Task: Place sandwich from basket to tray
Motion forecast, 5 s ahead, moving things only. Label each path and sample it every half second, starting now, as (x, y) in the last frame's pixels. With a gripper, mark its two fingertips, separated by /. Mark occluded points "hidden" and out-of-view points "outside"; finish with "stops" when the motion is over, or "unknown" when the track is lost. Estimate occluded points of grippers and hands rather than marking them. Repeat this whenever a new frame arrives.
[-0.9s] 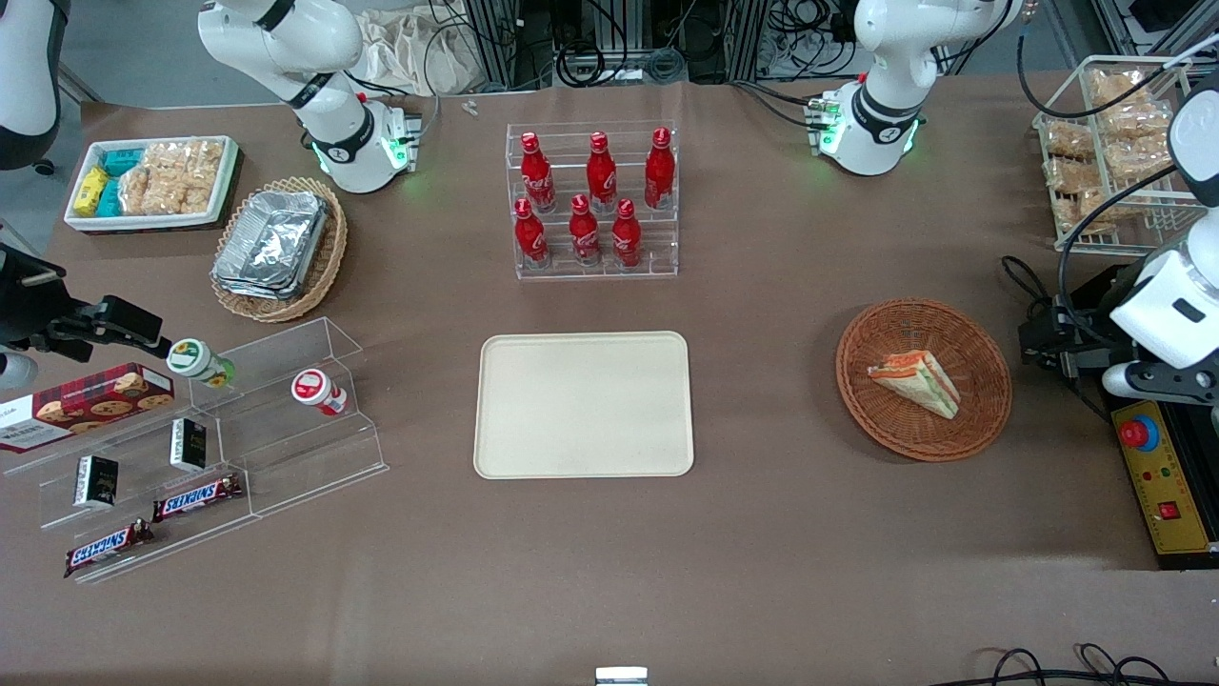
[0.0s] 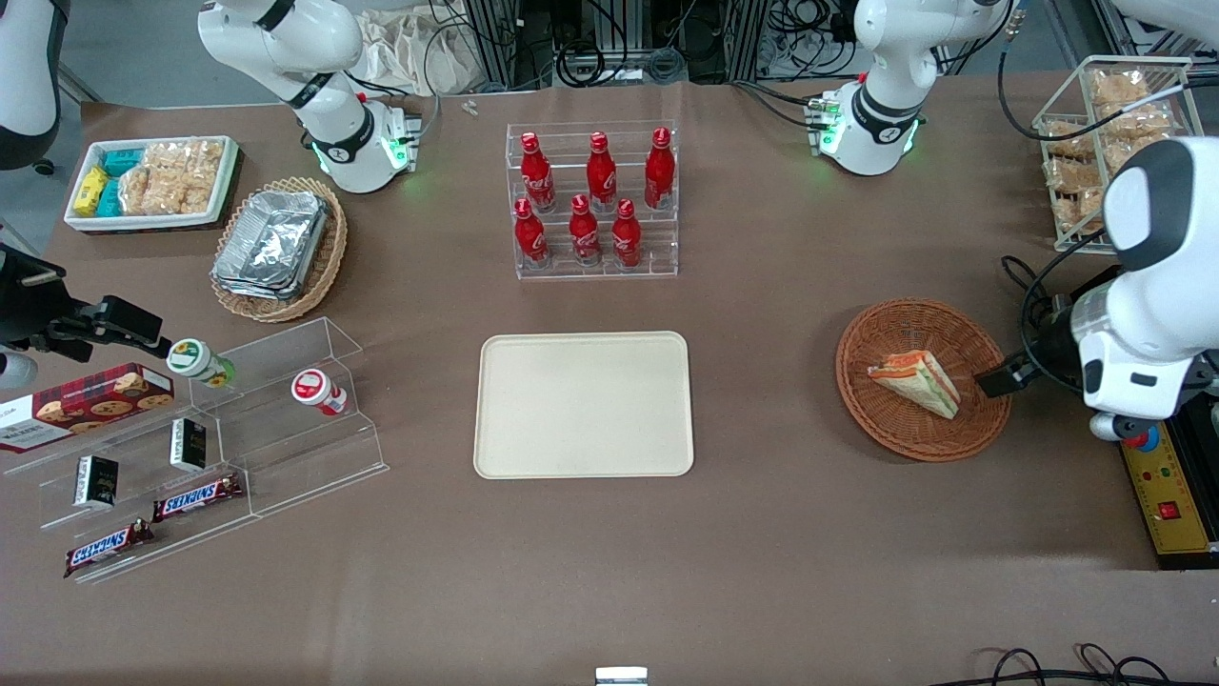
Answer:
wrapped triangular sandwich: (916, 381) (916, 381) (916, 381) (916, 381) (930, 383) (964, 382) (928, 365) (761, 384) (698, 392) (661, 397) (655, 398)
gripper: (982, 389)/(1032, 351) (922, 402)/(943, 353) (912, 388)/(932, 342) (904, 392)/(922, 353) (917, 391)/(923, 376) (961, 378)/(967, 367) (914, 346)/(926, 337) (752, 367)/(765, 364) (693, 383)/(705, 382) (655, 375)/(665, 374) (647, 378)/(661, 378)

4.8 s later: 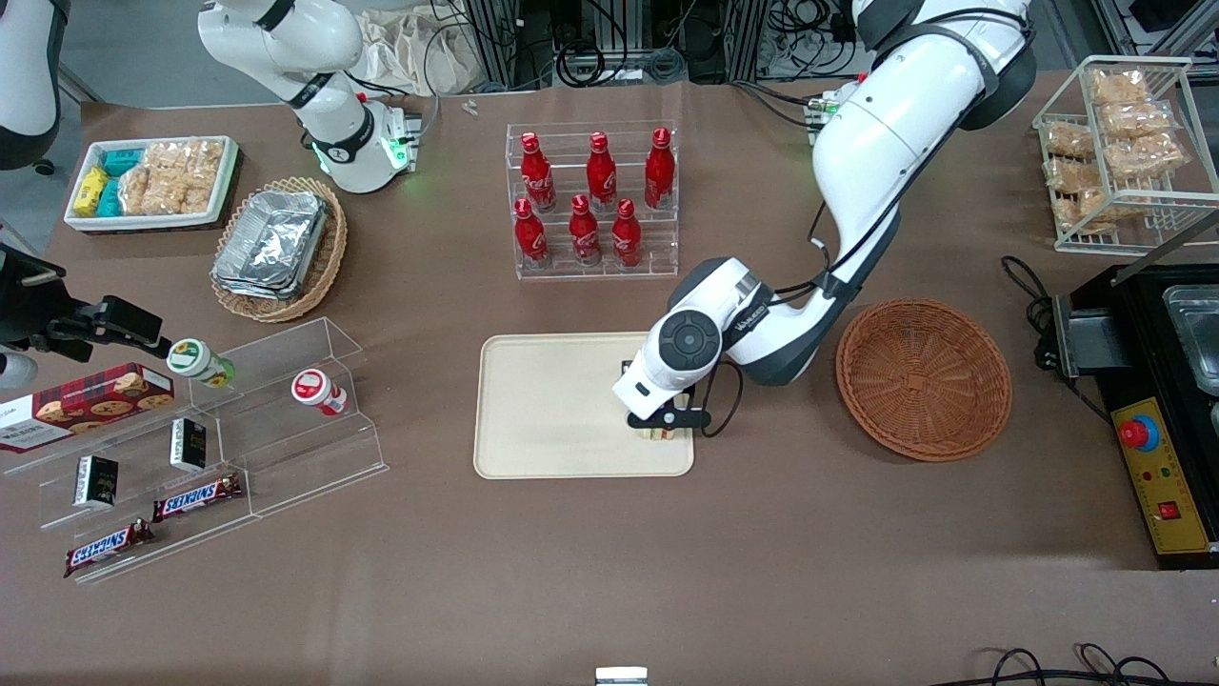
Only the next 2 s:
gripper: (651, 379)/(661, 379) (635, 383)/(672, 383) (706, 402)/(766, 392) (853, 402)/(918, 382) (986, 372)/(1057, 363)

